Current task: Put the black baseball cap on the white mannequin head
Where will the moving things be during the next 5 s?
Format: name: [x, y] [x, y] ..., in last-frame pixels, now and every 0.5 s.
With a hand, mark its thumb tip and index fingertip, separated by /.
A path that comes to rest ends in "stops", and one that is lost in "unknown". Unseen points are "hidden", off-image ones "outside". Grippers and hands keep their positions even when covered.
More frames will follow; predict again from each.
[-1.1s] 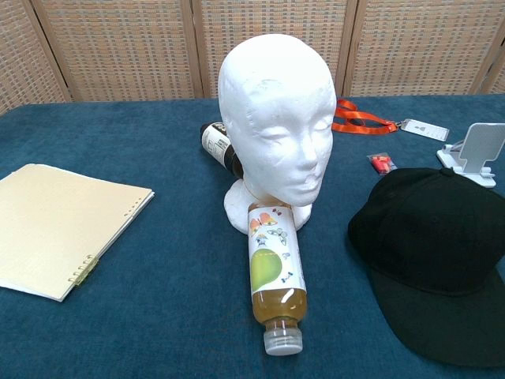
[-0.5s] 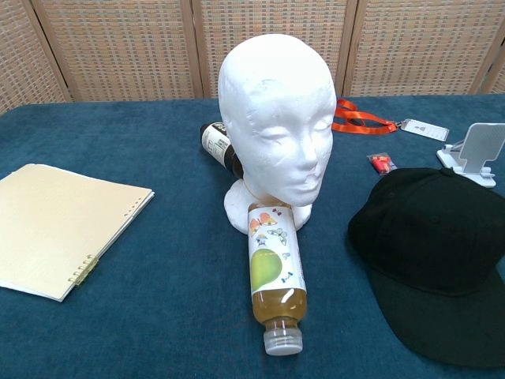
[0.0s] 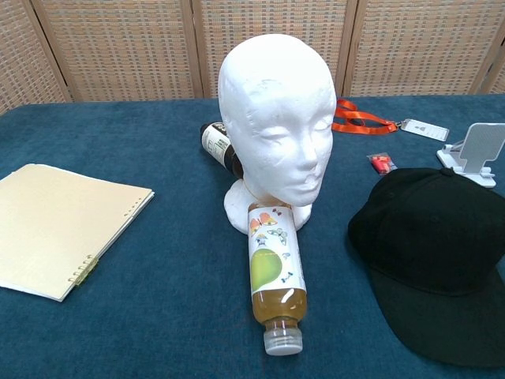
black baseball cap: [447, 264] [447, 264] [447, 264] [447, 264] [445, 250] [437, 199] [426, 159] [417, 144] [434, 86] [458, 16] [446, 0]
white phone stand: [473, 154] [473, 154] [473, 154] [473, 154] [473, 154] [473, 154] [472, 153] [469, 151] [462, 144] [453, 136] [453, 136]
small red packet: [382, 164] [382, 164] [382, 164] [382, 164] [382, 164] hidden hidden [387, 166] [387, 151] [388, 133] [388, 133]
robot hand: outside [497, 377]/[467, 297] [477, 377]/[431, 310] [456, 365]/[417, 317] [446, 334]/[417, 303] [460, 263]/[442, 233] [469, 202]/[454, 175] [468, 171]/[454, 154] outside outside outside

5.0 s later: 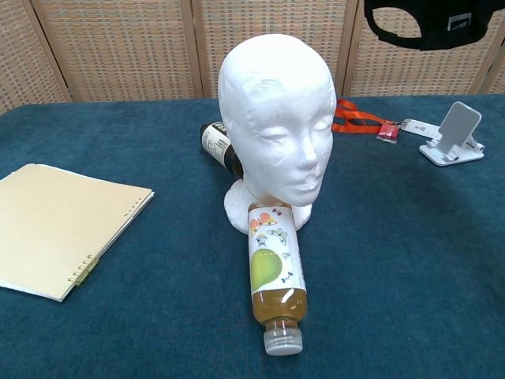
black baseball cap: [446, 0] [379, 0] [327, 0] [306, 0] [294, 24] [298, 44] [295, 57] [291, 65] stops
robot hand: outside outside outside outside [339, 12]/[335, 0] [367, 57]/[354, 38] [371, 82]/[359, 66] [364, 91]/[353, 74] [379, 101]/[332, 45] [431, 98]/[363, 2] [490, 82]/[469, 0]

